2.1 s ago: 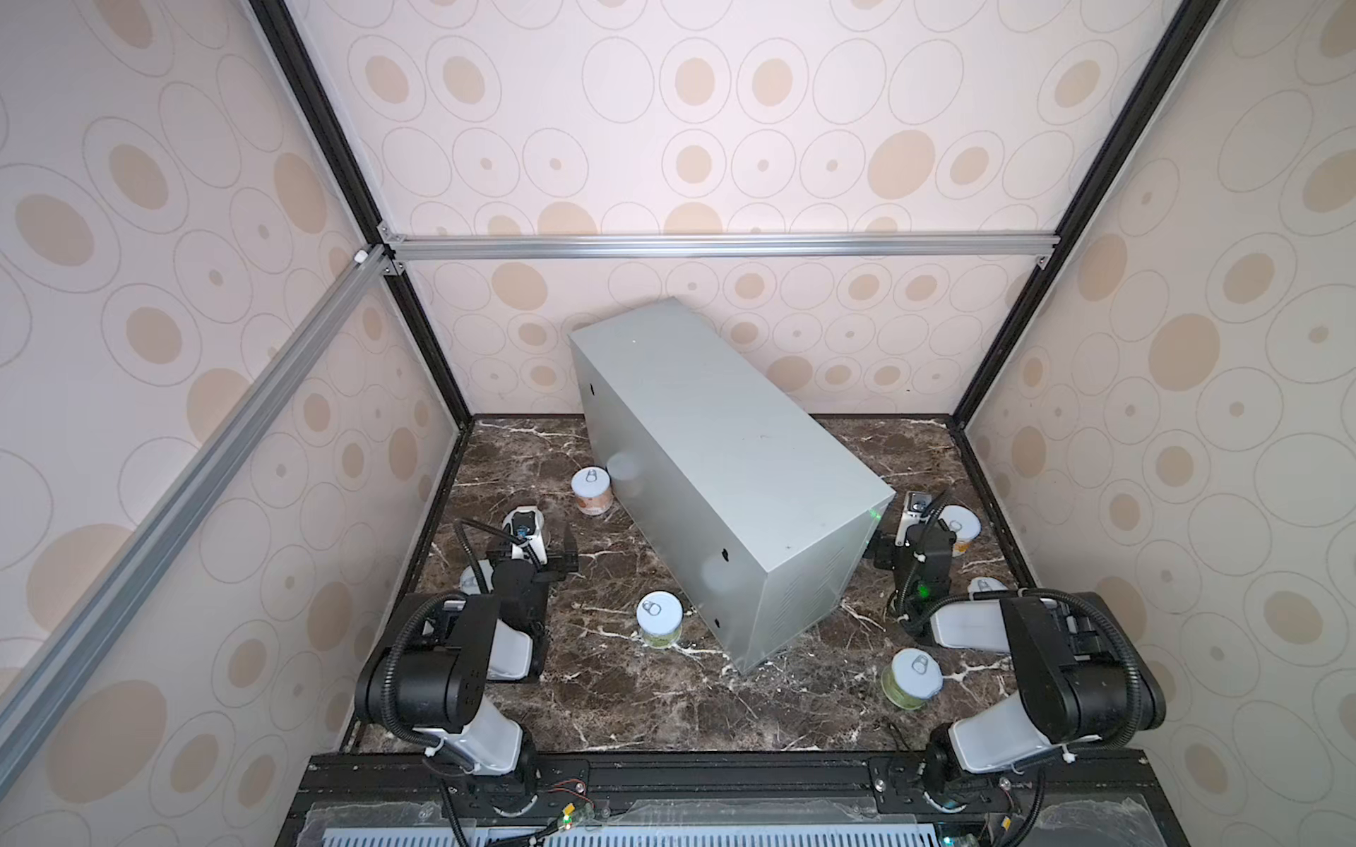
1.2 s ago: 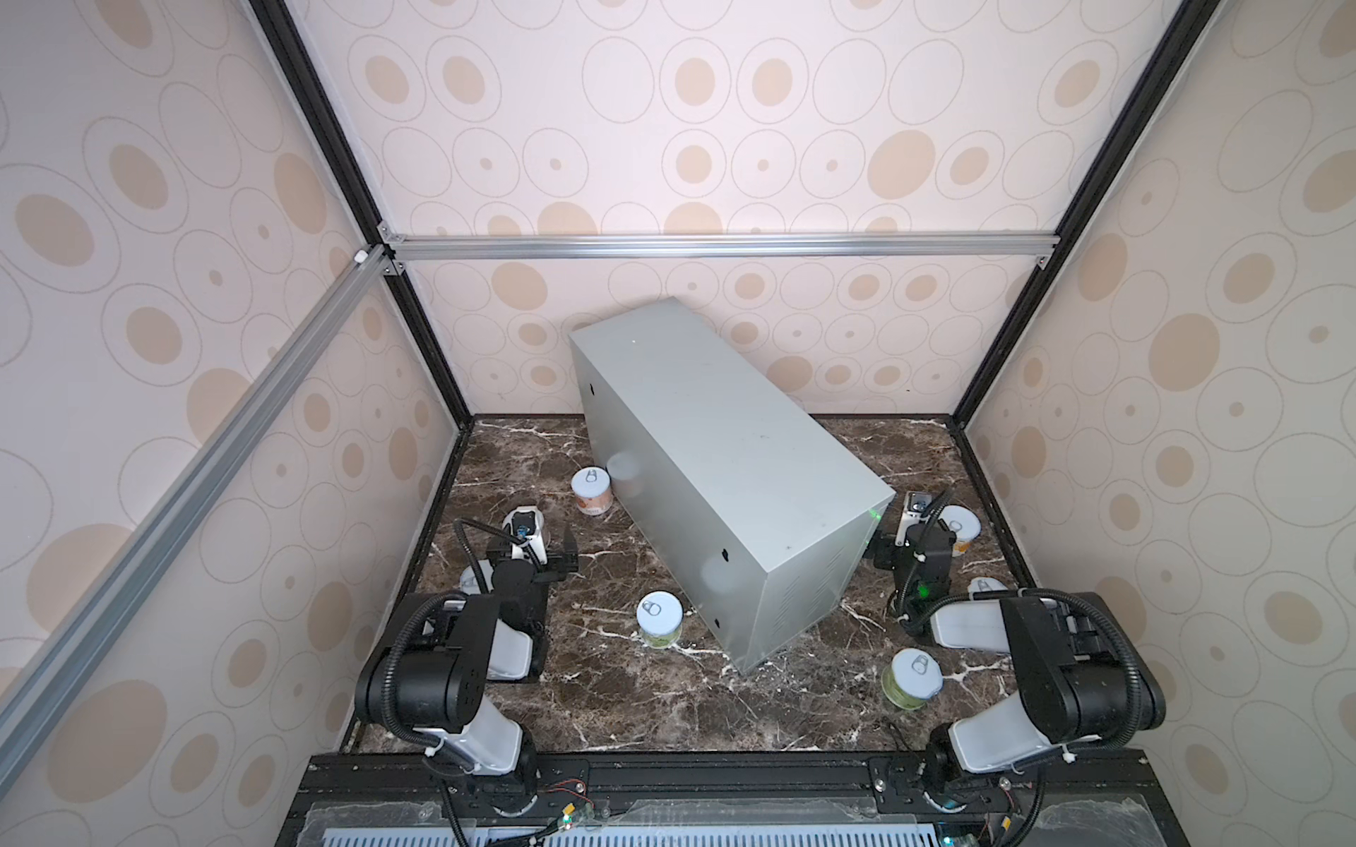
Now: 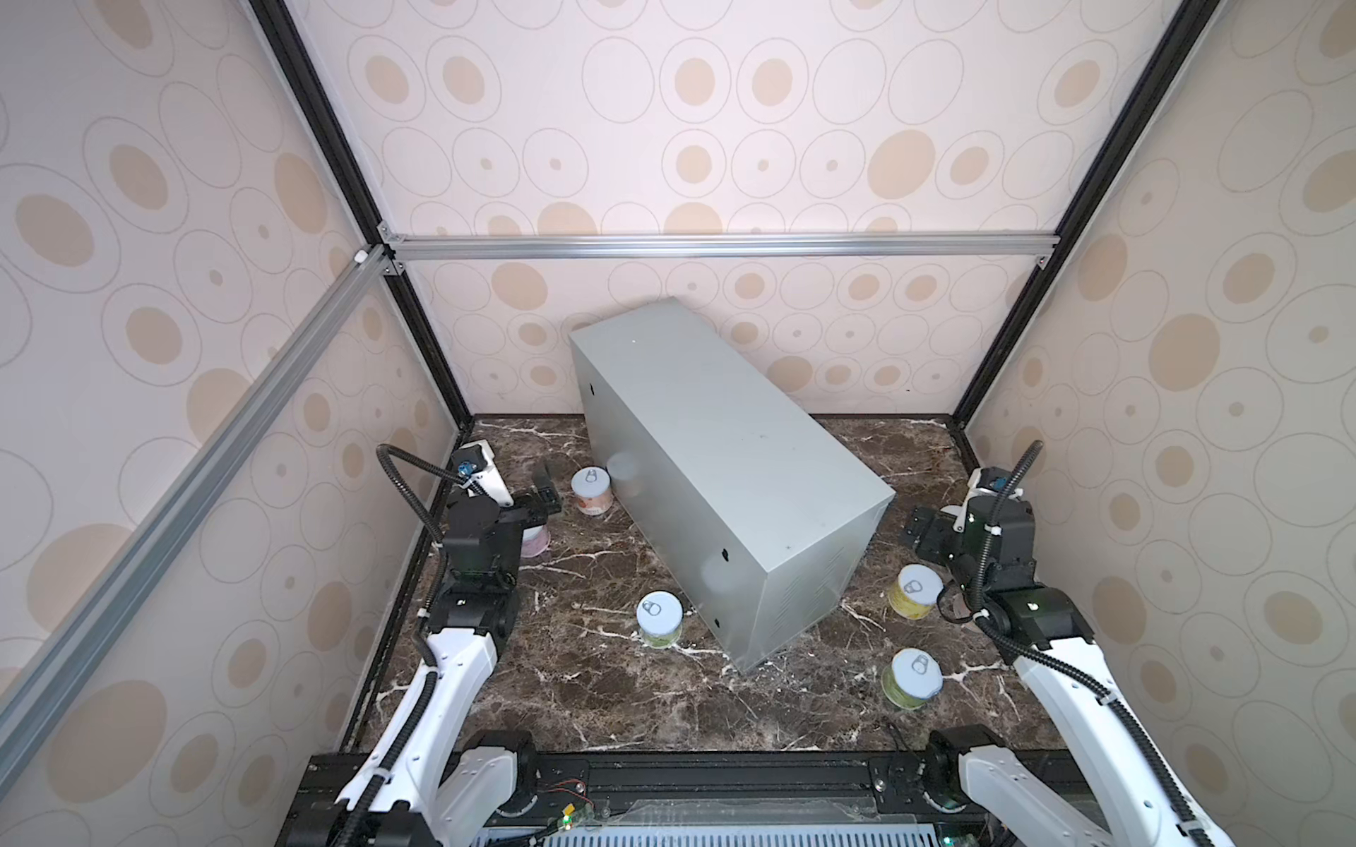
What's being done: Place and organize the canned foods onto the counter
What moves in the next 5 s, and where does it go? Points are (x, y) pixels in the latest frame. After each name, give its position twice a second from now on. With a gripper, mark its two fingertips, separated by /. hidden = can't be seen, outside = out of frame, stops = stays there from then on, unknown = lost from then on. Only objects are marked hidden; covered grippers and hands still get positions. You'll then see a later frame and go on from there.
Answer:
light blue can: hidden hidden hidden hidden hidden hidden hidden hidden (915, 500) (931, 498) (945, 498)
robot's left gripper: (487, 474)/(546, 461) (547, 532)/(600, 519) (575, 531)/(626, 520) (579, 541)/(630, 530) (581, 537)/(631, 527) (583, 538)/(633, 528) (583, 532)/(633, 523) (582, 525)/(633, 517) (593, 504)/(643, 499) (602, 502)/(652, 501) (603, 500)/(654, 501)
robot's right gripper: (912, 509)/(973, 529) (871, 537)/(925, 554) (856, 518)/(905, 535) (842, 502)/(888, 517) (837, 503)/(881, 516) (839, 503)/(874, 513) (842, 507)/(878, 516) (866, 485)/(906, 494) (891, 481)/(937, 491) (916, 485)/(966, 495) (930, 487)/(982, 495)

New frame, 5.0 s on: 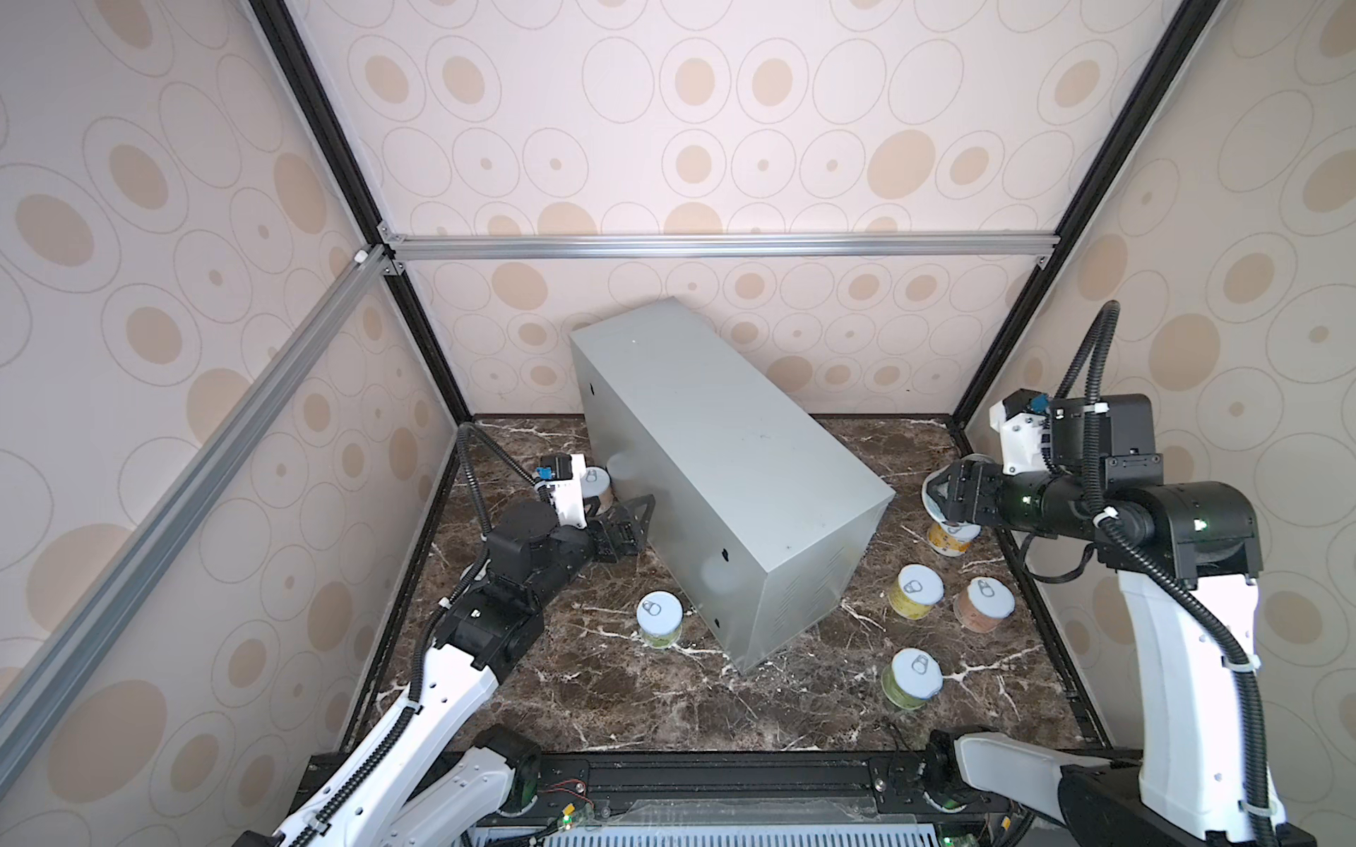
light blue can: (945, 498) (896, 457) (818, 459) (779, 438) (762, 427) (763, 428) (761, 430) (748, 424) (731, 401) (712, 376) (693, 353)
robot's left gripper: (603, 500)/(654, 501) (606, 504)/(658, 507) (604, 503)/(657, 508) (605, 500)/(657, 506) (606, 505)/(658, 510) (601, 506)/(654, 511) (596, 508)/(649, 513) (595, 513)/(648, 517) (595, 522)/(646, 527) stops
robot's right gripper: (930, 487)/(982, 495) (880, 454)/(928, 453) (800, 466)/(844, 451) (757, 449)/(800, 431) (725, 449)/(774, 426) (735, 462)/(786, 433) (737, 467)/(787, 442) (730, 442)/(768, 425) (722, 418)/(757, 404) (701, 395)/(733, 382) (682, 369)/(713, 357)

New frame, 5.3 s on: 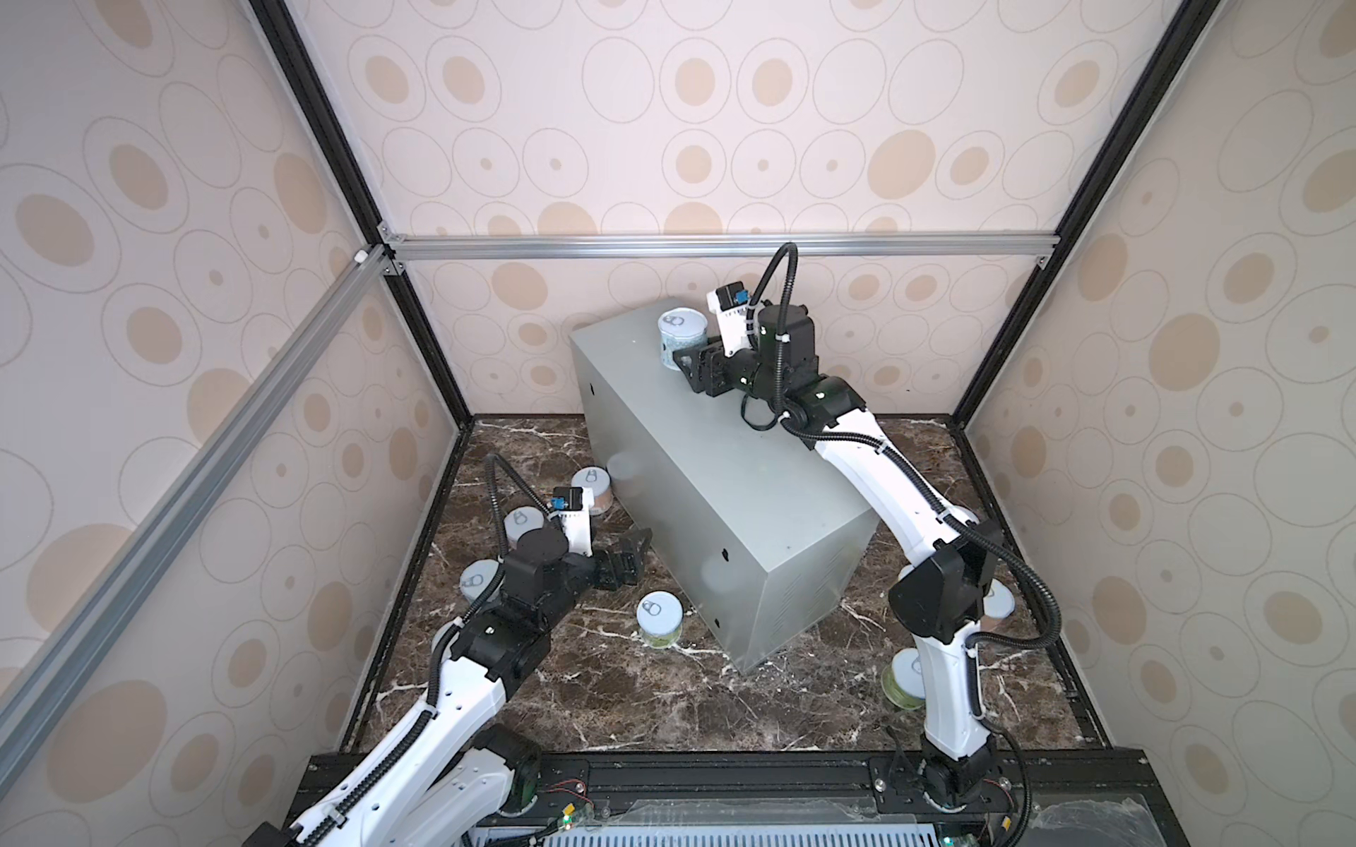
robot's left gripper: (599, 530)/(650, 534) (602, 531)/(653, 536) (599, 534)/(651, 538) (585, 529)/(641, 535) (533, 540)/(595, 528) (490, 556)/(547, 525) (474, 573)/(525, 537) (470, 585)/(517, 550) (463, 596)/(511, 560) (466, 598)/(511, 563) (472, 604)/(512, 570)
robot's right gripper: (674, 354)/(705, 343) (674, 336)/(706, 326) (681, 339)/(724, 327) (698, 361)/(745, 347) (774, 386)/(826, 375) (886, 450)/(935, 468) (873, 500)/(908, 531) (862, 496)/(894, 526) stops

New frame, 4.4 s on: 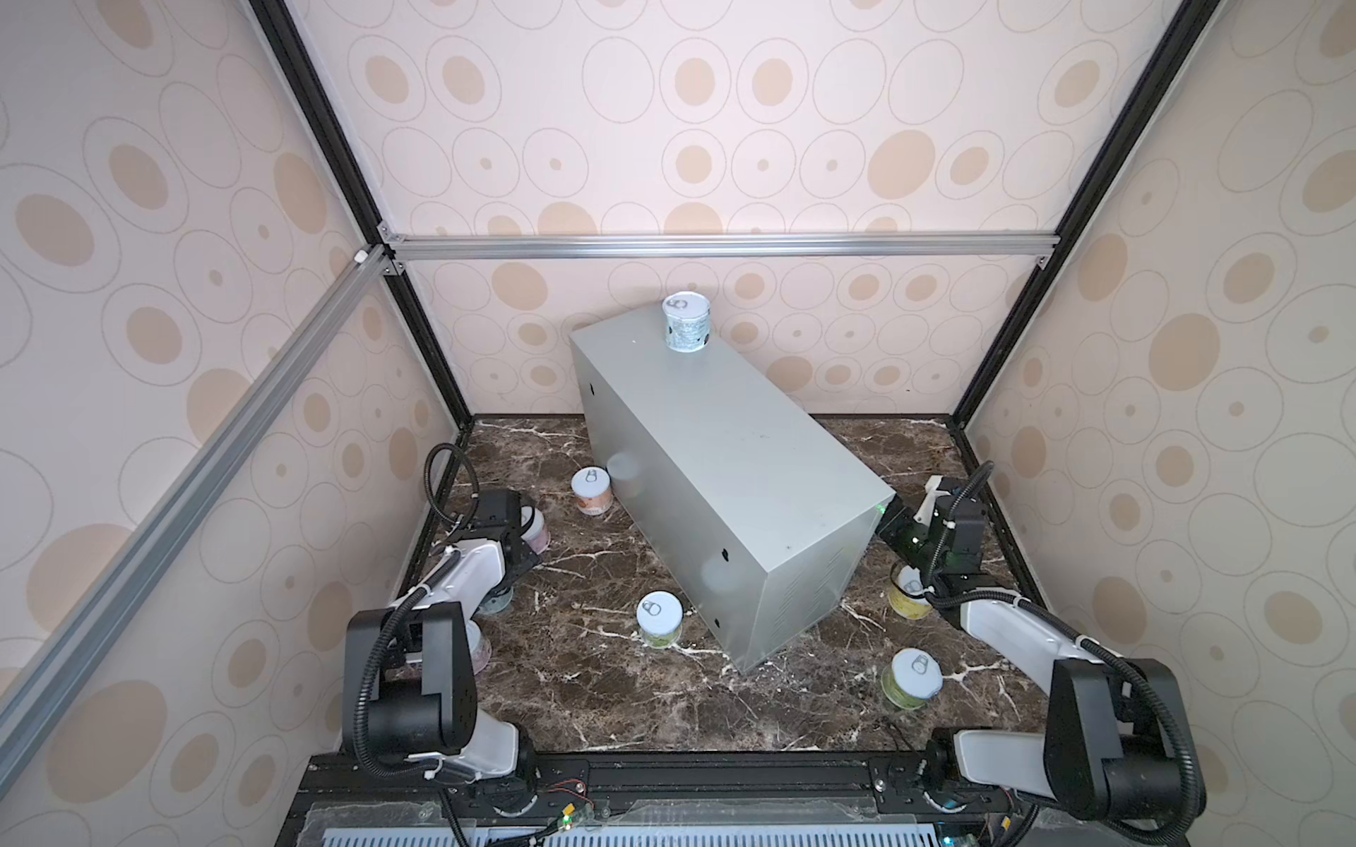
light blue can: (489, 589) (489, 589) hidden hidden hidden hidden hidden hidden (518, 488) (549, 429) (572, 398)
robot's left gripper: (466, 598)/(511, 563) (471, 602)/(513, 567) (465, 607)/(504, 571) (461, 605)/(498, 567) (471, 605)/(506, 569) (474, 601)/(502, 570) (473, 590)/(505, 560) (468, 551)/(507, 525) (482, 503)/(525, 483) (519, 417)/(565, 406) (541, 396)/(587, 388)
robot's right gripper: (860, 494)/(890, 523) (859, 495)/(889, 524) (856, 493)/(886, 521) (854, 490)/(881, 518) (854, 490)/(881, 518) (853, 491)/(880, 518) (850, 491)/(876, 518) (845, 486)/(868, 513) (853, 488)/(881, 514) (854, 505)/(884, 535) (832, 544)/(865, 574)

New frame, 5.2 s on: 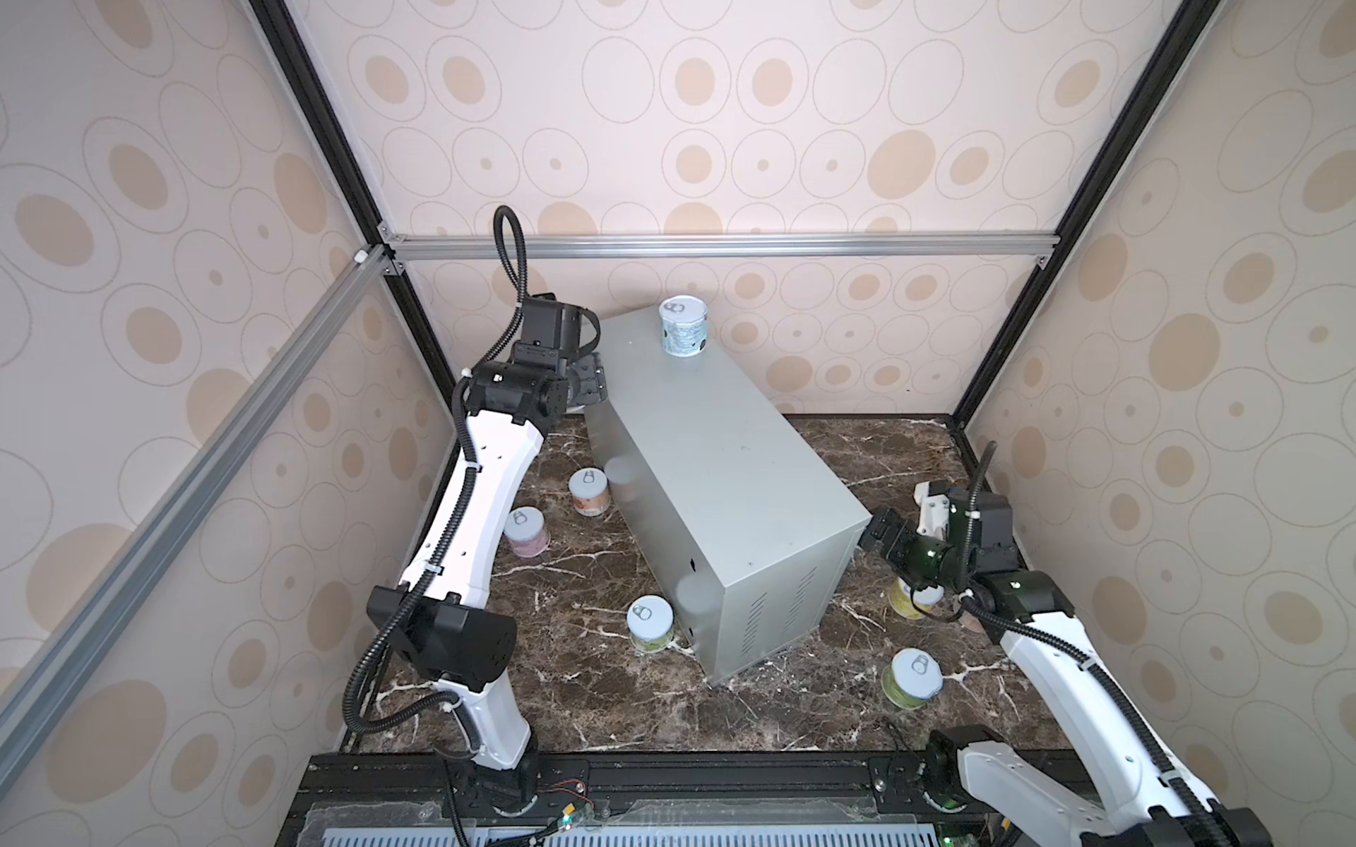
light blue can: (576, 390) (603, 382) (630, 375) (646, 371) (644, 367) (642, 362) (640, 359) (638, 355) (637, 352) stops
robot's left gripper: (545, 381)/(592, 375) (583, 338)/(635, 338) (618, 359)/(665, 363) (614, 353)/(667, 358) (608, 344)/(670, 350) (593, 385)/(655, 390) (612, 382)/(657, 385) (612, 365)/(658, 366) (599, 358)/(641, 358) (591, 365)/(622, 363) (600, 372)/(630, 369)
robot's right gripper: (846, 522)/(880, 551) (862, 490)/(902, 515) (864, 508)/(905, 530) (856, 524)/(896, 546) (855, 521)/(894, 542) (858, 521)/(897, 540) (856, 528)/(895, 548) stops

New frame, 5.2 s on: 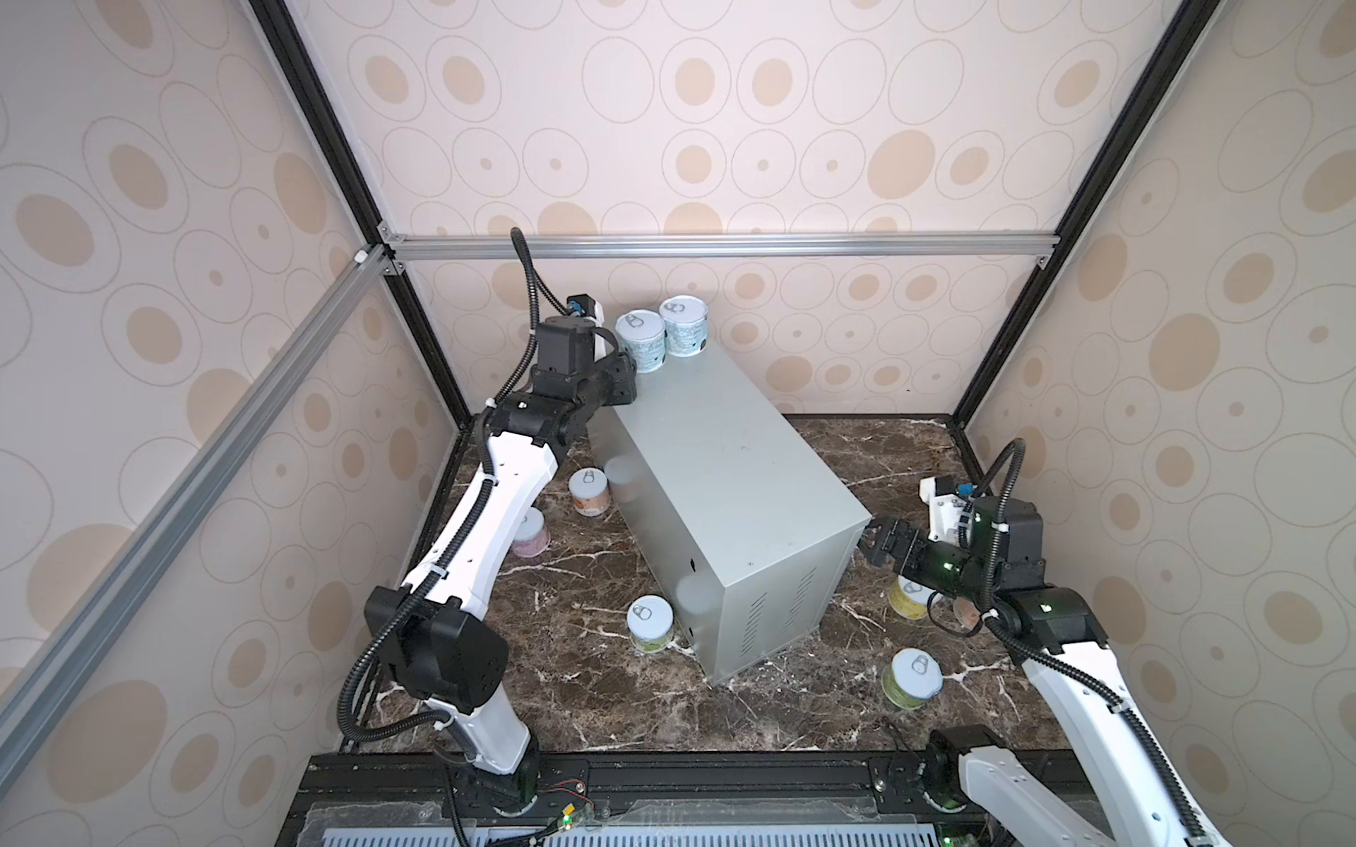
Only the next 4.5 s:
green can: (911, 678) (911, 678) (911, 678) (911, 678) (911, 678) (903, 676) (885, 662) (878, 657) (879, 658) hidden
robot's left gripper: (603, 367)/(633, 364) (592, 365)/(637, 359) (559, 390)/(620, 383) (539, 477)/(603, 472) (546, 532)/(606, 530) (557, 557)/(614, 555) (558, 559)/(615, 558) (566, 559)/(623, 560) stops
robot's right gripper: (850, 528)/(887, 546) (851, 528)/(889, 546) (874, 548)/(924, 573) (902, 597)/(957, 632) (909, 629)/(965, 670) (882, 643)/(937, 679) (856, 629)/(909, 661) (848, 630)/(906, 648) (859, 640)/(913, 664) (849, 639)/(899, 660)

